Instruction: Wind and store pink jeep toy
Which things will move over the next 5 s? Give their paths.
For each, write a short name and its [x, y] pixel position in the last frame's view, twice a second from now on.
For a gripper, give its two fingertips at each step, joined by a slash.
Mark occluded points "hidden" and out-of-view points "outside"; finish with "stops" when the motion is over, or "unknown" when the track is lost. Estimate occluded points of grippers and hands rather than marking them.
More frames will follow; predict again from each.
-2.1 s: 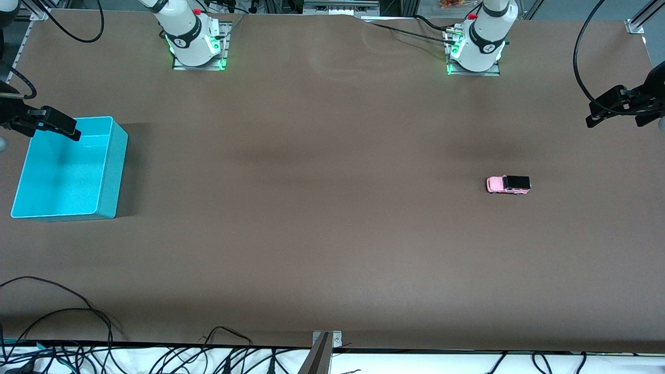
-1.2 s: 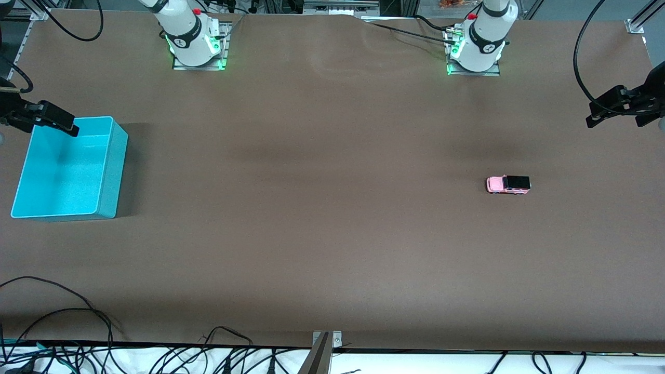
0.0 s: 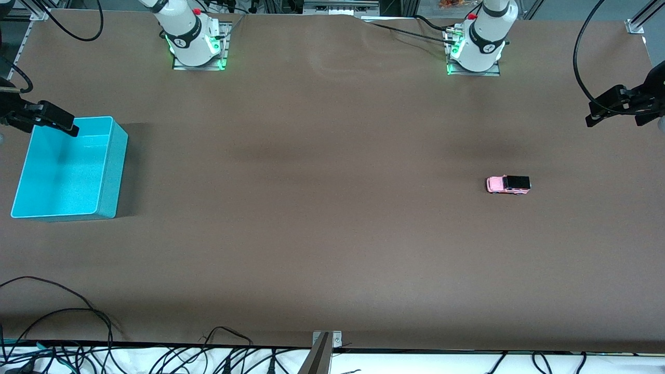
robot's left gripper: [590, 122]/[635, 121] [591, 119]/[636, 118] [592, 119]/[636, 117] [591, 118]/[636, 117] [591, 118]/[636, 117] [591, 118]/[636, 117] [591, 118]/[636, 117] [592, 117]/[636, 115] [591, 116]/[636, 114] [593, 117]/[636, 115] [571, 150]/[607, 146]

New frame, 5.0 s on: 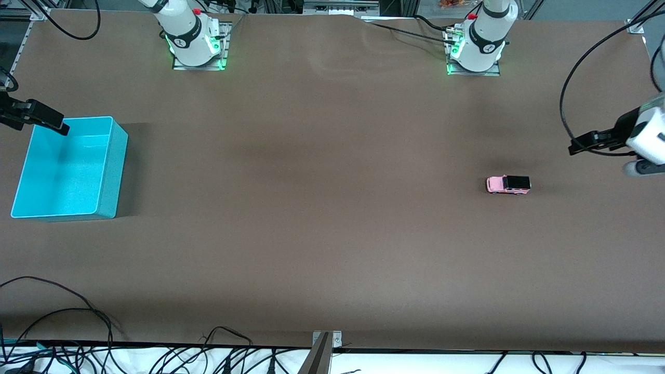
robot's left gripper: [571, 150]/[607, 146] [562, 153]/[595, 149] [556, 165]/[588, 160] [533, 170]/[563, 166] [515, 171]/[543, 169] [510, 170]/[537, 177] [511, 165]/[533, 183] [510, 170]/[524, 193] [509, 174]/[521, 198] [511, 181]/[516, 194] [503, 185]/[507, 199]

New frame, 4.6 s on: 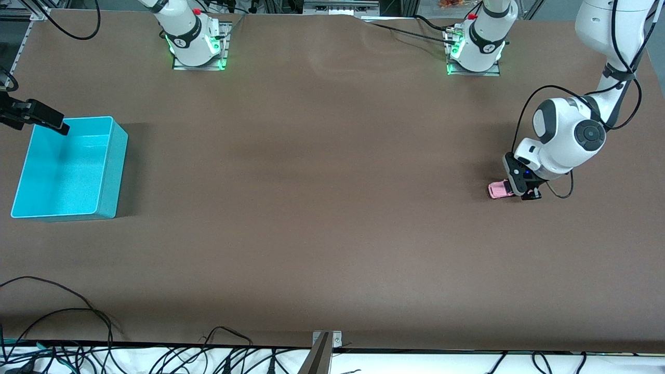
pink toy jeep: [510, 188] [505, 189] [499, 190] [499, 190] [512, 189] [532, 188] [550, 186] [557, 185] [555, 185] [538, 186] [496, 187]
robot's left gripper: [511, 181]/[516, 194] [502, 185]/[505, 199] [497, 184]/[500, 198] [500, 184]/[503, 198] [516, 183]/[520, 197] [534, 182]/[538, 195] [553, 180]/[557, 193] [560, 179]/[564, 192] [556, 172]/[563, 194] [560, 172]/[567, 197] [562, 173]/[570, 199]

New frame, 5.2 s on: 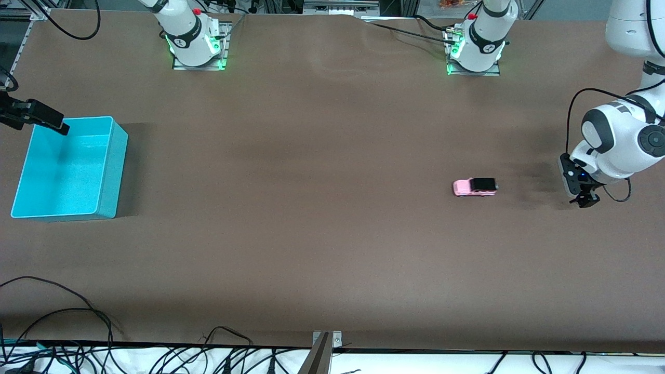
pink toy jeep: [475, 187] [395, 188] [315, 189] [236, 188] [165, 187] [138, 187] stops
robot's left gripper: [565, 176]/[573, 201] [577, 181]/[587, 207] [592, 180]/[606, 207] [601, 175]/[623, 201] [605, 161]/[636, 186] [611, 148]/[650, 169] [609, 123]/[652, 138] [578, 103]/[624, 106] [569, 112]/[615, 111] [574, 115]/[619, 113] [583, 122]/[627, 119]
robot's right gripper: [24, 126]/[65, 131] [24, 126]/[65, 131] [24, 126]/[66, 131] [25, 127]/[66, 131] [25, 127]/[66, 131] [28, 127]/[69, 131] [30, 128]/[71, 132] [48, 143]/[83, 156] [83, 163]/[104, 189] [109, 170]/[116, 201] [124, 169]/[125, 197]

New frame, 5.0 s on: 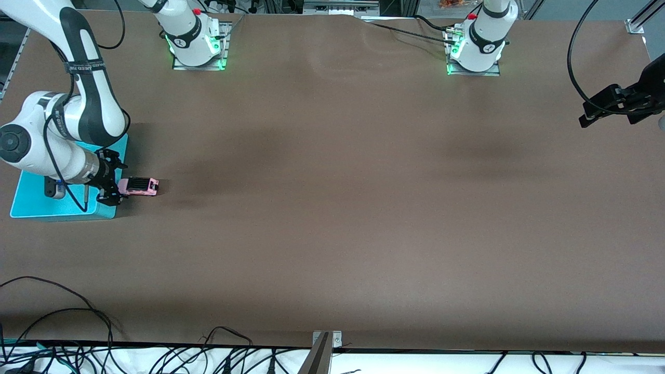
pink toy jeep: [138, 187] [138, 187] [138, 187] [138, 187] [139, 188] [122, 183] [105, 177] [89, 170] [74, 162] [83, 166] [83, 167]
robot's right gripper: [124, 169]/[125, 197] [134, 163]/[133, 189] [135, 168]/[131, 194] [140, 172]/[136, 196] [142, 183]/[138, 196] [133, 186]/[132, 201] [88, 169]/[95, 184] [47, 152]/[59, 165] [72, 155]/[80, 166] [81, 160]/[88, 172] [63, 159]/[76, 179]

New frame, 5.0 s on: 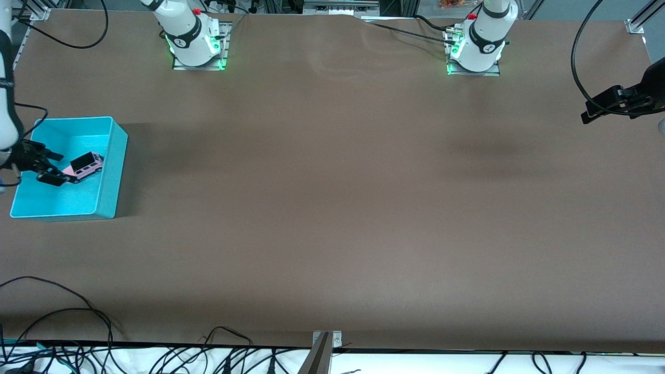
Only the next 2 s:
robot's right gripper: [63, 159]/[76, 179] [21, 163]/[44, 181] [15, 163]/[51, 176] [66, 143]/[103, 144] [63, 140]/[101, 141]

